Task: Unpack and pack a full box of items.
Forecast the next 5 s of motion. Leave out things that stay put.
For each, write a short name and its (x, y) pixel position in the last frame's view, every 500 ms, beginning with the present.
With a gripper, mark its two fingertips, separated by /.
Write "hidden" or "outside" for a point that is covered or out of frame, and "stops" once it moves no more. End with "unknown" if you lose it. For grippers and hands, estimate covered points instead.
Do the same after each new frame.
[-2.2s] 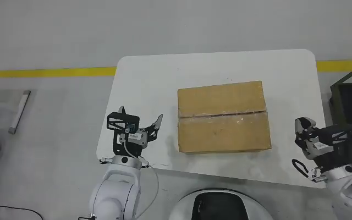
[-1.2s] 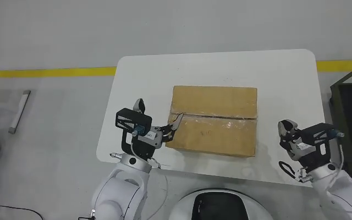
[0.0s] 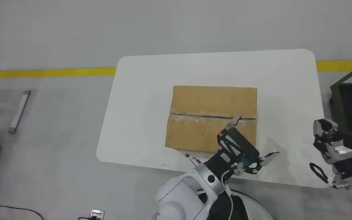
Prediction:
clear packing tape strip: (213, 117) (213, 117) (213, 117) (213, 117) (213, 117) (212, 117) (203, 116) (184, 114) (163, 113) (148, 112) (138, 110)
robot's left gripper: (235, 113)/(280, 156) (238, 114)/(275, 151) (242, 118)/(258, 136) (241, 115)/(253, 133) (237, 114)/(247, 130) (240, 122)/(240, 122) (228, 115)/(228, 115) (184, 104)/(184, 104) (139, 103)/(140, 104) (124, 98)/(125, 98) (107, 93)/(107, 93)
robot's right gripper: (314, 120)/(314, 120) (310, 122)/(310, 122) (314, 122)/(315, 122) (315, 122)/(315, 122) (317, 121)/(317, 121) (316, 121)/(317, 121) (313, 120)/(314, 120) (304, 116)/(305, 116) (271, 122)/(271, 121) (260, 127)/(260, 126) (246, 130)/(246, 130)

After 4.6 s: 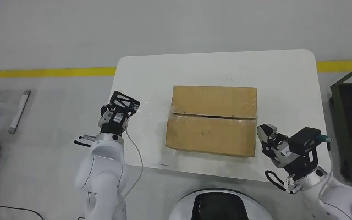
brown cardboard box: (212, 121) (212, 121) (212, 121) (212, 121) (212, 121) (212, 121) (212, 121) (213, 118) (213, 115) (213, 112) (213, 112)
clear packing tape strip: (144, 112) (136, 109) (146, 110) (156, 110) (160, 111) stops
robot's left gripper: (119, 97)/(119, 98) (103, 91)/(103, 91) (85, 91)/(103, 98) (70, 86)/(114, 102) (172, 90)/(203, 122) (222, 97)/(244, 133) (208, 91)/(224, 124) (202, 78)/(215, 111) (208, 42)/(221, 79) (229, 30)/(231, 70) (232, 35)/(233, 74)
robot's right gripper: (256, 127)/(256, 127) (245, 130)/(245, 130) (246, 130)/(247, 130) (251, 125)/(252, 125) (287, 114)/(287, 114) (303, 121)/(303, 121) (305, 122)/(305, 122) (306, 121)/(306, 121) (306, 121)/(306, 121) (309, 121)/(310, 121) (311, 120)/(311, 120)

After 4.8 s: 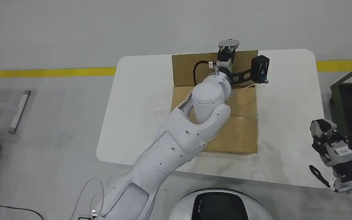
brown cardboard box: (213, 111) (213, 113) (213, 113) (213, 113) (213, 113) (213, 113) (213, 113) (212, 116) (211, 117) (210, 119) (209, 121)
plastic bottle with blue label: hidden hidden (215, 126) (215, 126) (215, 126) (215, 126) (215, 126) (211, 128) (209, 129) stops
robot's left gripper: (231, 37)/(230, 75) (213, 36)/(225, 75) (158, 69)/(194, 99) (134, 99)/(172, 121) (134, 99)/(172, 121) (134, 99)/(172, 121) (134, 99)/(172, 121) (134, 99)/(172, 121) (129, 90)/(172, 112) (162, 86)/(193, 117) (169, 88)/(196, 122)
robot's right gripper: (311, 121)/(312, 121) (312, 114)/(316, 113) (274, 142)/(283, 126) (284, 135)/(294, 117) (260, 113)/(267, 103) (254, 123)/(260, 113) (251, 128)/(256, 118) (248, 132)/(248, 132) (243, 140)/(243, 140) (241, 145)/(242, 142) (241, 154)/(242, 136)

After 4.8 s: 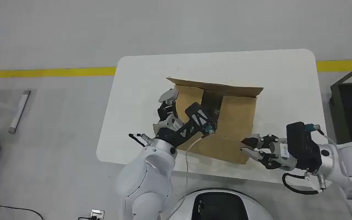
robot's left gripper: (168, 88)/(195, 120) (169, 89)/(193, 123) (163, 90)/(190, 123) (156, 93)/(185, 125) (153, 94)/(183, 125) (148, 93)/(181, 122) (143, 93)/(177, 121) (138, 93)/(172, 120) (117, 84)/(158, 109) (123, 85)/(164, 110) (185, 95)/(217, 129)
robot's right gripper: (240, 151)/(241, 142) (254, 132)/(256, 115) (244, 113)/(246, 111) (248, 80)/(248, 80) (242, 78)/(242, 78) (247, 120)/(247, 120) (244, 125)/(244, 125) (230, 142)/(230, 142) (217, 175)/(217, 175) (220, 160)/(220, 160) (275, 112)/(275, 112)

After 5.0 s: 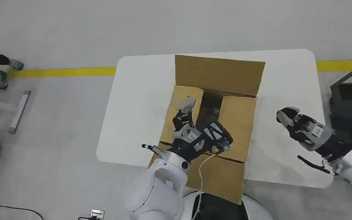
brown cardboard box: (209, 124) (209, 124) (209, 124) (209, 124) (209, 124) (208, 125) (207, 125) (207, 125) (207, 125) (204, 124) (197, 123)
plastic bottle with blue label: (207, 131) (207, 131) (207, 131) (207, 131) (207, 131) (207, 132) (207, 132) (207, 132) (207, 132) (205, 131) (199, 129)
round metal flange: hidden hidden hidden hidden (192, 115) (192, 115) (192, 115) (192, 115) (192, 115) (190, 115) (184, 114)
green-handled adjustable wrench: hidden hidden hidden hidden (199, 126) (199, 126) (199, 126) (199, 126) (199, 126) (197, 126) (192, 125)
robot's left gripper: (185, 95)/(217, 129) (201, 108)/(220, 140) (196, 109)/(215, 139) (181, 106)/(196, 132) (179, 109)/(184, 117) (151, 88)/(170, 113) (124, 82)/(145, 107) (123, 87)/(145, 110) (119, 82)/(146, 106) stops
robot's right gripper: (275, 112)/(275, 112) (276, 123)/(276, 123) (270, 129)/(270, 129) (266, 130)/(267, 130) (251, 137)/(252, 137) (244, 135)/(244, 135) (246, 132)/(246, 132) (262, 116)/(262, 116) (273, 124)/(273, 124) (247, 117)/(247, 117) (247, 104)/(247, 103)

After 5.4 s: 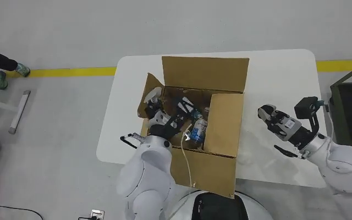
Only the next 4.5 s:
brown cardboard box: (197, 123) (197, 123) (197, 123) (197, 123) (197, 123) (199, 122) (203, 120) (206, 120) stops
plastic bottle with blue label: (199, 129) (199, 129) (199, 129) (199, 129) (199, 129) (200, 129) (206, 128) stops
robot's left gripper: (150, 88)/(184, 116) (208, 109)/(240, 143) (206, 117)/(242, 140) (195, 119)/(228, 128) (200, 125)/(229, 129) (209, 126)/(236, 129) (228, 115)/(261, 128) (265, 123)/(308, 153) (255, 127)/(294, 161) (264, 135)/(302, 173)
robot's right gripper: (257, 110)/(257, 109) (280, 120)/(280, 119) (284, 130)/(284, 130) (283, 131)/(283, 131) (282, 132)/(282, 132) (283, 129)/(284, 129) (302, 118)/(312, 114) (337, 115)/(339, 116) (351, 107)/(334, 121) (339, 107)/(324, 123)

